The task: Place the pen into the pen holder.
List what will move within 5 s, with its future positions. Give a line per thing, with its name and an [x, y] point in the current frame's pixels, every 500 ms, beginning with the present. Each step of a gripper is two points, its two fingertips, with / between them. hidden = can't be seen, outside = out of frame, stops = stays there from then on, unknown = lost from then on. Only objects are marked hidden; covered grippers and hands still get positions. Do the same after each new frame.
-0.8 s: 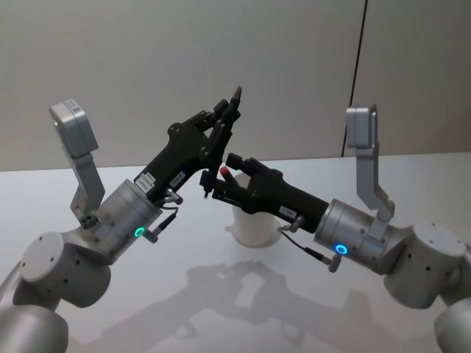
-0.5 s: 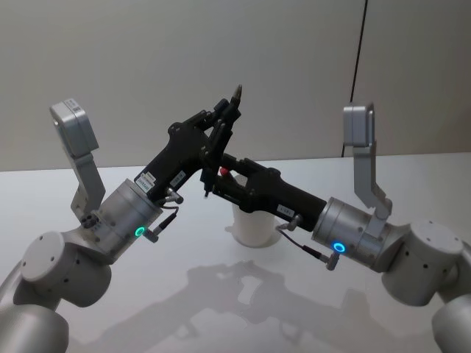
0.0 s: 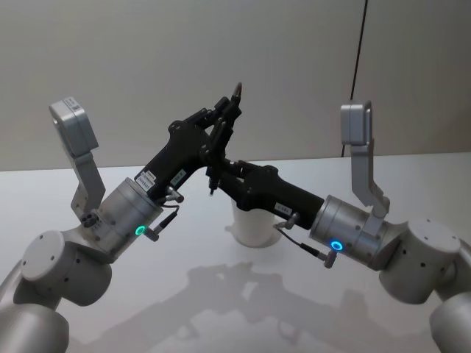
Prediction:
black pen: [226, 139] [227, 137] [228, 136] [228, 135] [228, 135] [229, 134] [234, 133] [252, 135] [275, 129] [284, 123] [279, 124]
robot's left gripper: [229, 106]/[235, 109] [231, 104]/[236, 107] [231, 104]/[236, 107] [232, 104]/[237, 107] [229, 100]/[244, 109] [221, 95]/[253, 114] stops
robot's right gripper: [209, 168]/[214, 164] [209, 165]/[214, 161] [211, 163]/[215, 160] [212, 161]/[217, 157] [212, 160]/[217, 156] [212, 159]/[217, 156] [217, 158]/[221, 155] [238, 159]/[243, 156] [263, 154]/[269, 151] [270, 142]/[277, 138] [267, 141]/[274, 137]

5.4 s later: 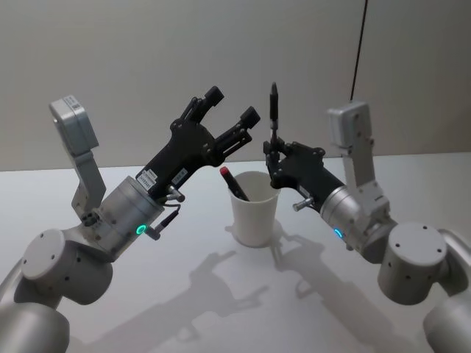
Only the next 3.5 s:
black pen: [274, 133] [267, 153] [261, 174] [254, 194] stops
black pen with red end: [242, 197] [245, 200] [248, 202] [250, 205] stops
robot's right gripper: [266, 147]/[273, 144] [265, 152]/[271, 149] [253, 157]/[275, 146] [244, 161]/[283, 141] [244, 159]/[284, 139] [262, 150]/[306, 130] [292, 144]/[342, 126] [304, 142]/[356, 125]

